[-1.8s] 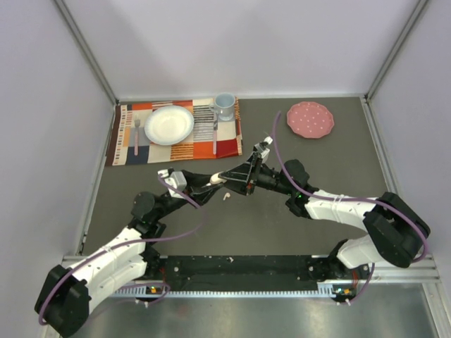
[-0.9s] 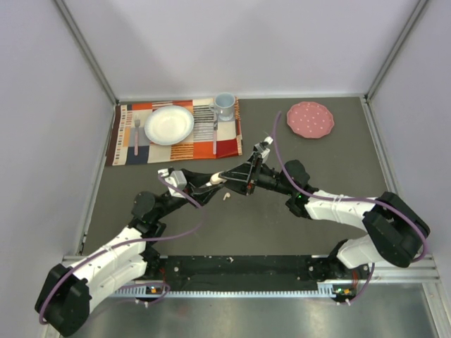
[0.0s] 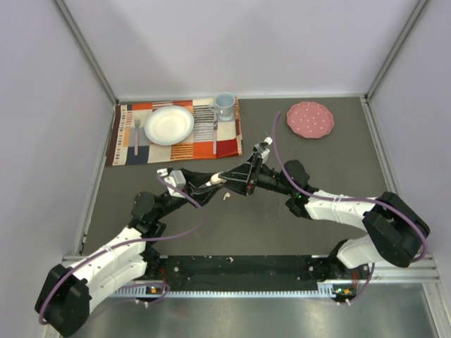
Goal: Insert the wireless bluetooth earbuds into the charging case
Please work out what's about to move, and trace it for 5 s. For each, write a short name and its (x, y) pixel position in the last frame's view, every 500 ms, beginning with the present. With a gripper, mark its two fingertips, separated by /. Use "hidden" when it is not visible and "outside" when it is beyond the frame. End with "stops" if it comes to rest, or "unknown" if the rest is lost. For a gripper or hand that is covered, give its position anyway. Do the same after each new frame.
cream earbud charging case: (218, 179) (218, 178) (218, 177) (221, 175) (225, 176) (226, 179) (227, 180) (227, 179) (227, 179) (227, 181) (228, 183)
robot's left gripper: (219, 174)/(224, 183) (220, 176)/(223, 182) (219, 176)/(222, 181) (218, 173)/(222, 178) (228, 177)/(230, 183) (229, 178)/(231, 183) (230, 180)/(232, 186) (229, 177)/(231, 183) (230, 179)/(231, 185) (229, 181)/(231, 187) (231, 185)/(232, 191)
robot's right gripper: (220, 176)/(219, 182) (219, 176)/(219, 182) (219, 177)/(222, 187) (232, 169)/(243, 162) (233, 182)/(250, 174) (233, 182)/(249, 174) (234, 176)/(250, 169) (232, 181)/(247, 172) (230, 181)/(245, 173) (229, 182)/(244, 174) (228, 176)/(242, 169)

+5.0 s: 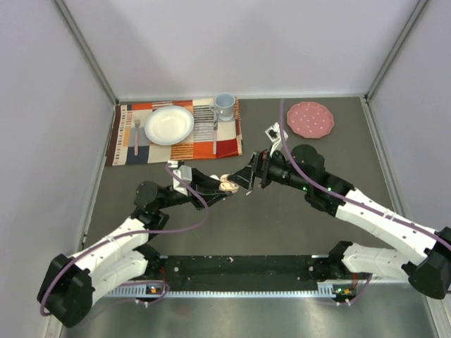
cream earbud charging case: (228, 184) (228, 177) (218, 172) (212, 171) (209, 171) stops
robot's left gripper: (231, 185)/(232, 191) (230, 180)/(231, 185) (220, 174)/(223, 180) (213, 173)/(216, 179) (211, 174)/(214, 179) (209, 173)/(212, 179) stops
robot's right gripper: (228, 176)/(243, 169) (231, 172)/(243, 162) (258, 159)/(277, 162) (266, 169)/(289, 177) (260, 170)/(282, 179) (248, 177)/(267, 188) (245, 184)/(258, 193) (245, 186)/(254, 191) (247, 187)/(253, 190) stops

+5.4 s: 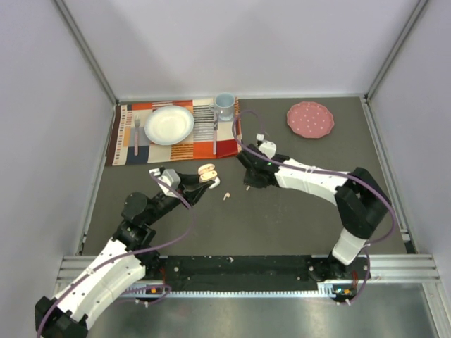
cream wireless earbud: (248, 187) hidden (261, 200) (285, 199) (294, 201) (294, 201) (294, 201) (294, 201) (294, 201) (292, 199) (289, 195)
robot's right gripper: (249, 182)/(251, 182) (257, 169)/(259, 169) (263, 156)/(264, 156) (259, 160)/(264, 160) (287, 184)/(297, 189) (291, 193)/(301, 200) (295, 198)/(301, 205) (301, 201)/(304, 204) (301, 204)/(304, 206) (298, 201)/(301, 203) (296, 196)/(298, 199)

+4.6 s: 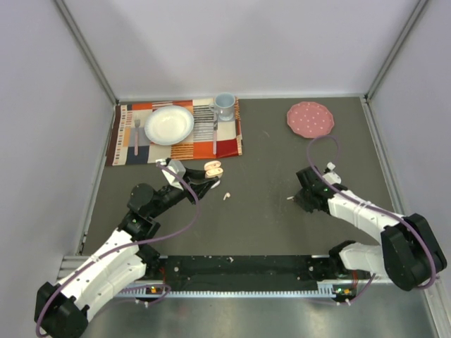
cream earbud charging case: (214, 169) (214, 169) (214, 169) (214, 169) (214, 170) (214, 170) (214, 169) (215, 170) (218, 170) (222, 167) (224, 169)
cream wireless earbud: (291, 198) (288, 194) (283, 190) (280, 186) (278, 183) (278, 183) (278, 182) (277, 178) (277, 175) (259, 161) hidden
robot's left gripper: (214, 173)/(218, 177) (214, 172)/(218, 177) (214, 173)/(218, 177) (214, 173)/(218, 178) (214, 173)/(218, 178) (214, 173)/(218, 178) (214, 173)/(218, 178) (215, 173)/(218, 178) (217, 173)/(220, 178) (223, 170)/(226, 174) (226, 171)/(229, 175)
robot's right gripper: (297, 200)/(300, 202) (294, 194)/(297, 197) (289, 190)/(292, 193) (284, 185)/(287, 187) (279, 179)/(285, 184) (279, 180)/(283, 183) (280, 180)/(282, 181) (283, 178)/(285, 178) (279, 162)/(281, 163) (268, 153)/(270, 153) (252, 151)/(254, 151)

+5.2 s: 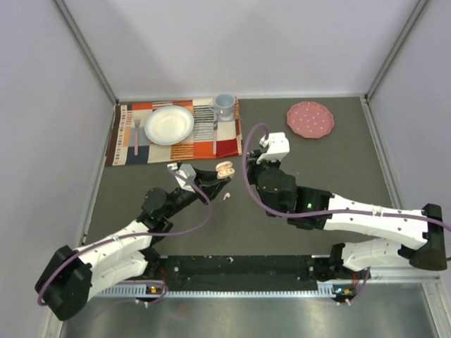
robot's right gripper: (247, 154)/(249, 153) (238, 159)/(240, 159) (235, 162)/(237, 162) (233, 160)/(235, 160) (233, 161)/(236, 160) (230, 162)/(233, 161) (232, 161)/(234, 160) (231, 162)/(233, 162) (231, 163)/(233, 162) (230, 164)/(232, 164) (228, 166)/(230, 165)

